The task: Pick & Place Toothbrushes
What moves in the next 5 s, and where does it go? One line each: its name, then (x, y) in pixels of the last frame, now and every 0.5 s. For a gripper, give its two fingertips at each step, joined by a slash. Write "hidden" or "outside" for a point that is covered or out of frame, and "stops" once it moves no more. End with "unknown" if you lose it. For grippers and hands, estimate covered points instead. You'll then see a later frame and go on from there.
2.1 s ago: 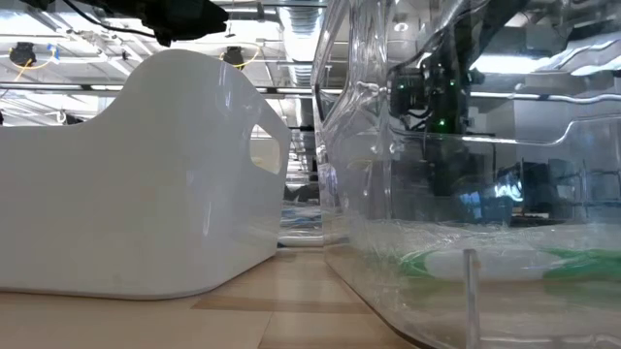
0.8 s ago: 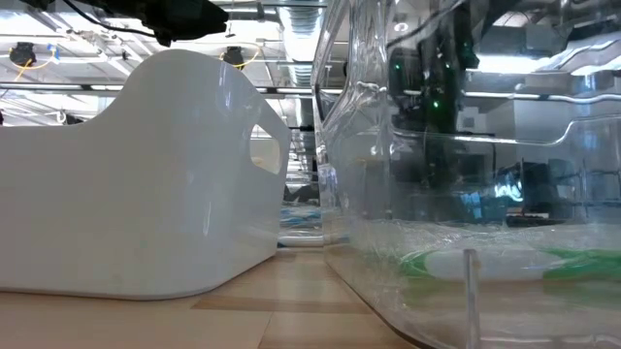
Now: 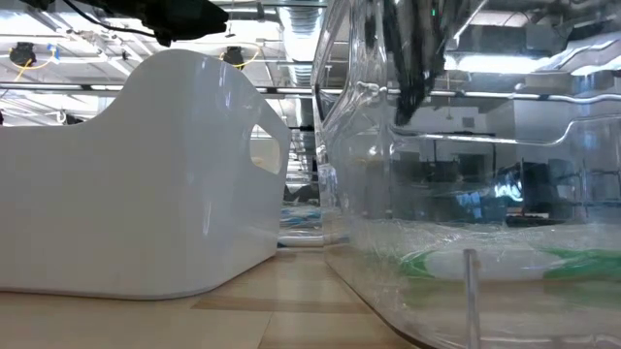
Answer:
white plastic bin: (141, 184) (141, 184) (141, 184) (141, 184) (141, 184) (141, 184) (142, 188) (144, 195) (147, 197) stops
robot's right gripper: (394, 130)/(394, 132) (356, 79)/(356, 79) (327, 145)/(327, 146) (320, 159)/(320, 159) (352, 170)/(352, 170) (372, 179)/(372, 179) (355, 249)/(355, 249) (362, 251)/(362, 251) (366, 249)/(366, 249) (357, 204)/(357, 204) (373, 164)/(373, 164)

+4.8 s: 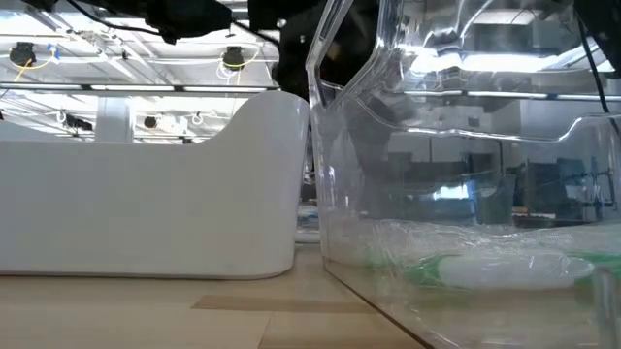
robot's left gripper: (234, 23)/(235, 15) (234, 23)/(235, 14) (234, 22)/(235, 14) (234, 22)/(235, 13) (237, 28)/(239, 19) (247, 43)/(250, 36) stops
robot's right gripper: (372, 175)/(372, 175) (385, 163)/(385, 163) (357, 125)/(357, 125) (360, 144)/(360, 144) (388, 167)/(388, 168) (335, 122)/(347, 144) (315, 89)/(319, 112) (321, 89)/(326, 113) (305, 73)/(310, 99) (343, 128)/(348, 146) (373, 171)/(376, 179)

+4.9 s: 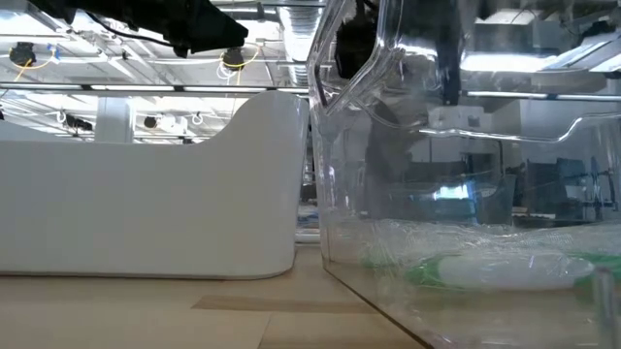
clear plastic bin: (474, 198) (474, 198) (475, 198) (485, 196) (492, 194) (499, 194) stops
wrapped green and white toothbrush: (509, 270) (509, 270) (514, 272) (527, 275) (536, 278) (543, 285) stops
blue and white toothbrush: hidden hidden hidden hidden (374, 234) (417, 194) (364, 80) (320, 15) (321, 17) (322, 22) (315, 32)
robot's left gripper: (247, 41)/(251, 34) (249, 38)/(251, 30) (249, 38)/(251, 30) (249, 35)/(252, 26) (249, 35)/(252, 26) (249, 35)/(252, 26) (249, 19)/(247, 13) (248, 16)/(244, 31) (279, 12)/(279, 33) (286, 35)/(286, 53) (280, 57)/(281, 63)
robot's right gripper: (362, 159)/(365, 167) (397, 186)/(396, 196) (402, 220)/(401, 222) (424, 244)/(423, 243) (448, 254)/(448, 254) (457, 205)/(457, 205) (389, 96)/(389, 96) (328, 21)/(328, 21) (320, 18)/(320, 18) (316, 36)/(316, 36) (317, 40)/(317, 40)

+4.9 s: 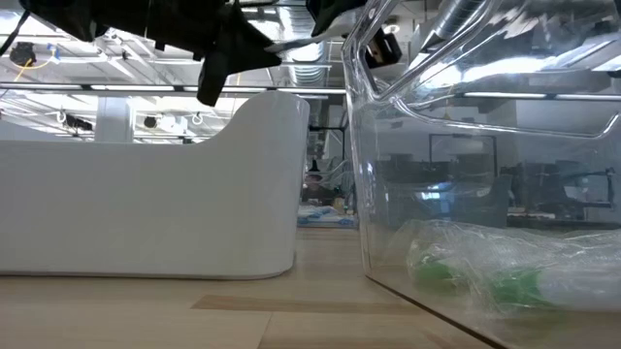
blue and white toothbrush: (320, 34) (295, 25) (269, 15) (244, 5) hidden (265, 10) (268, 10) (268, 10) (268, 10) (271, 13) (274, 20)
robot's left gripper: (283, 48)/(284, 58) (278, 65)/(278, 67) (281, 51)/(281, 52) outside outside outside outside outside outside outside (288, 1)/outside
robot's right gripper: (318, 42)/(318, 42) (298, 5)/(301, 13) outside outside outside outside outside outside outside outside outside

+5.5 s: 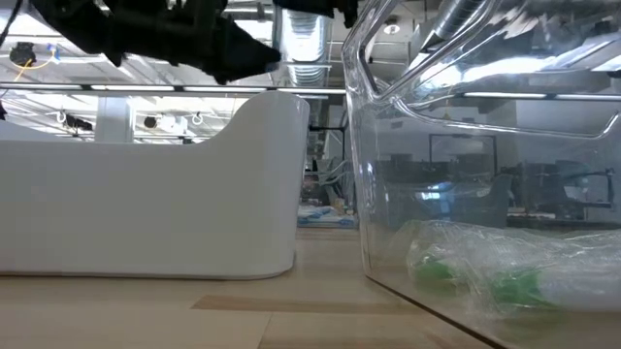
blue and white toothbrush: (277, 27) (293, 29) (310, 141) (318, 178) (318, 189) (317, 200) (316, 207) stops
robot's left gripper: (284, 64)/(286, 56) (233, 46)/(234, 36) (221, 33)/(220, 22) (221, 34)/(220, 23) (221, 33)/(220, 22) (221, 33)/(220, 22) (221, 33)/(220, 22) (221, 33)/(220, 22) (221, 33)/(220, 22) (226, 44)/(225, 35) (240, 31)/(236, 12)
robot's right gripper: outside (290, 22)/(290, 22) (288, 117)/(288, 117) (306, 170)/(306, 170) (299, 179)/(299, 179) (302, 199)/(302, 199) (304, 204)/(305, 201) (317, 161)/(317, 157) (346, 56)/(347, 61) outside/(380, 17) (472, 48)/(450, 62)

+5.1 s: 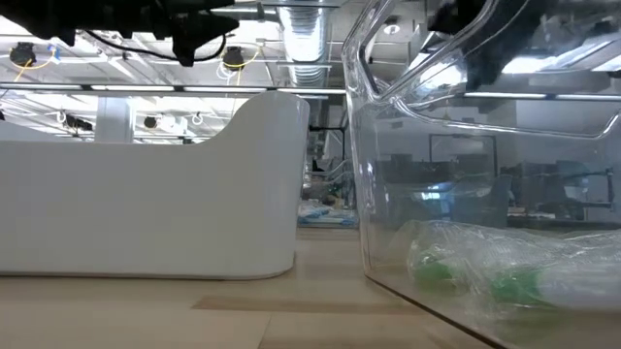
white plastic bin: (150, 199) (150, 199) (150, 199) (150, 199) (150, 199) (158, 200) (167, 202) (174, 202) (179, 200) (187, 194) (194, 188)
robot's left gripper: (242, 23)/(238, 3) (267, 69)/(267, 68) (247, 123)/(247, 123) (209, 134)/(209, 134) (194, 151)/(194, 151) (171, 187)/(171, 187) (191, 170)/(191, 170) (208, 150)/(208, 150) (211, 141)/(211, 141) (210, 170)/(210, 170) (274, 70)/(274, 70)
robot's right gripper: (481, 75)/(463, 82) (515, 148)/(515, 148) (534, 183)/(534, 183) (593, 191)/(592, 192) outside outside outside outside outside outside (570, 104)/(570, 104)

